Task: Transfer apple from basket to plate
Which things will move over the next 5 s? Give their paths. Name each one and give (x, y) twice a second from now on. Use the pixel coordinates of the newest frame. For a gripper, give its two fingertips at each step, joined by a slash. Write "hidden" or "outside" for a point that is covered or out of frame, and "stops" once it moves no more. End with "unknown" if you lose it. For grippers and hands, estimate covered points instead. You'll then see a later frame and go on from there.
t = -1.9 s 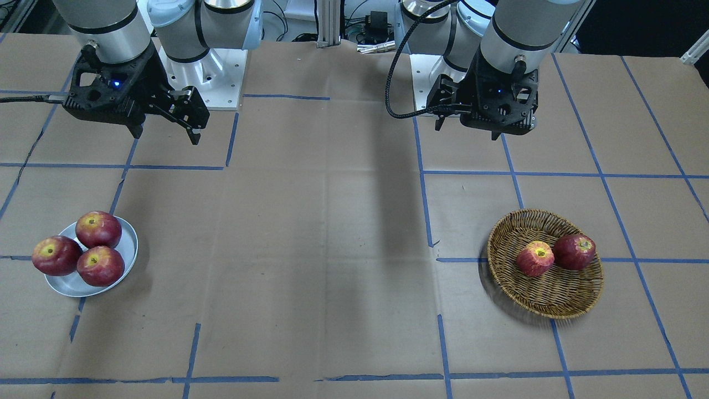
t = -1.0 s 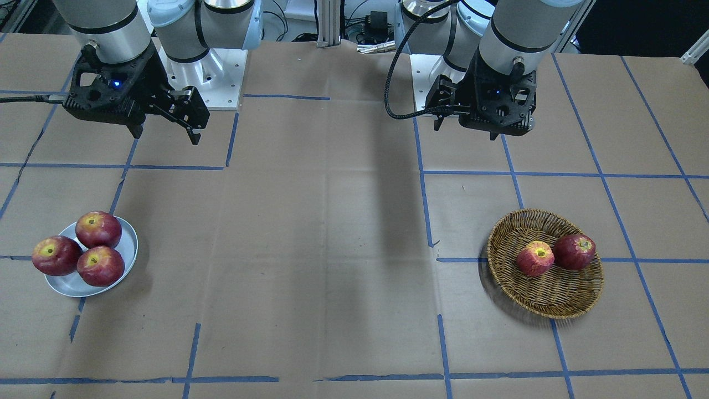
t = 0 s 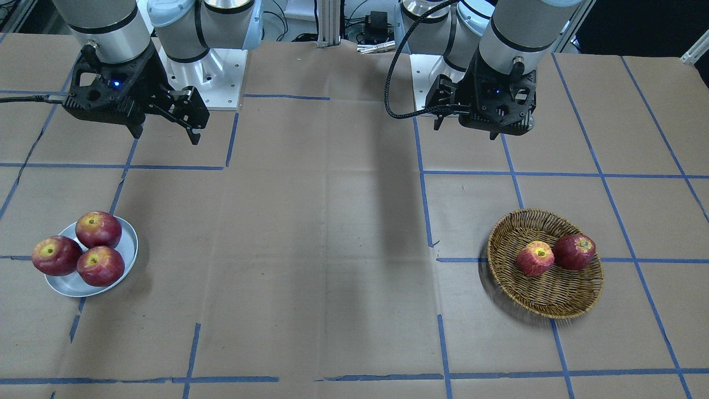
red-yellow apple: (535, 258) (535, 258) (535, 258) (535, 258) (535, 258) (535, 258) (535, 258) (533, 259) (536, 261) (486, 255) (408, 246)
robot's left gripper: (489, 136)/(439, 127) (496, 141)/(446, 133) (529, 210)/(484, 199) (562, 252)/(519, 240) (565, 271)/(524, 257) (558, 271)/(518, 257) (548, 268)/(511, 255) (545, 264)/(510, 253) (544, 263)/(522, 256) (516, 262)/(492, 256) (416, 243)/(392, 241)

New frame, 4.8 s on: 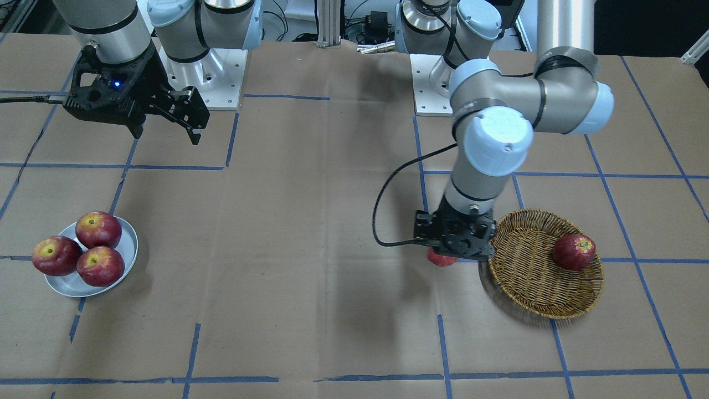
red-yellow apple: (442, 249) (349, 239) (326, 241) (320, 244) stops
robot's left gripper: (455, 250)/(431, 246) (362, 238)/(338, 237) (336, 242)/(314, 240) (335, 245)/(313, 242) (338, 247)/(314, 244) (345, 246)/(307, 241) (350, 237)/(309, 232) (400, 206)/(353, 200) (448, 190)/(401, 173) (488, 126)/(438, 110) (498, 118)/(447, 105)
robot's right gripper: (196, 141)/(143, 135) (196, 141)/(143, 135) (196, 141)/(143, 135) (196, 141)/(143, 135) (196, 141)/(143, 135) (196, 141)/(143, 135) (196, 141)/(143, 135) (196, 141)/(143, 135) (195, 140)/(142, 134) (236, 150)/(184, 144) (317, 183)/(269, 178)

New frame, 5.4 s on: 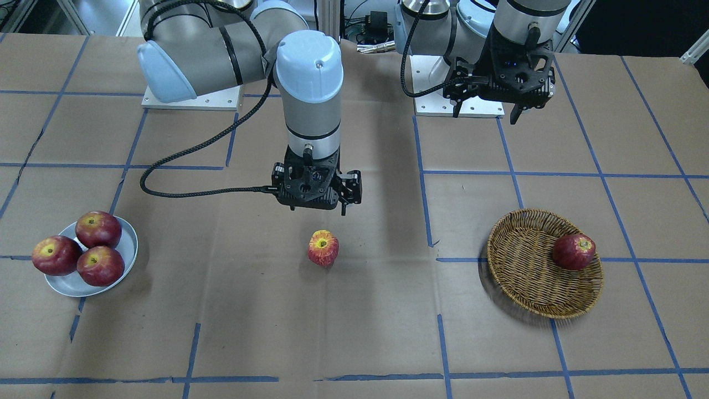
red-yellow apple: (323, 248) (323, 248) (323, 248) (317, 247) (292, 240) (267, 234) (138, 220) (54, 213) (39, 217) (48, 227) (57, 236)
robot's left gripper: (509, 122)/(457, 116) (500, 132)/(450, 123) (495, 132)/(445, 121) stops
robot's right gripper: (341, 209)/(295, 204) (344, 240)/(302, 235) (342, 252)/(303, 248) (340, 253)/(309, 251) (338, 256)/(312, 255) (304, 243)/(275, 240) (163, 223)/(126, 222) (70, 215)/(34, 215) (65, 225)/(34, 226) (73, 242)/(44, 243) (79, 245)/(49, 246)

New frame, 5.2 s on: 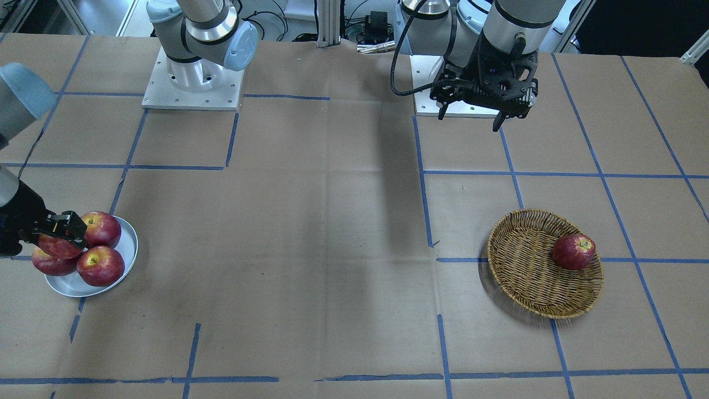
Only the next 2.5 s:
robot's right gripper: (81, 245)/(49, 246) (78, 243)/(31, 244) (90, 218)/(37, 218) (166, 170)/(113, 166) (206, 143)/(152, 139) (204, 137)/(151, 133)

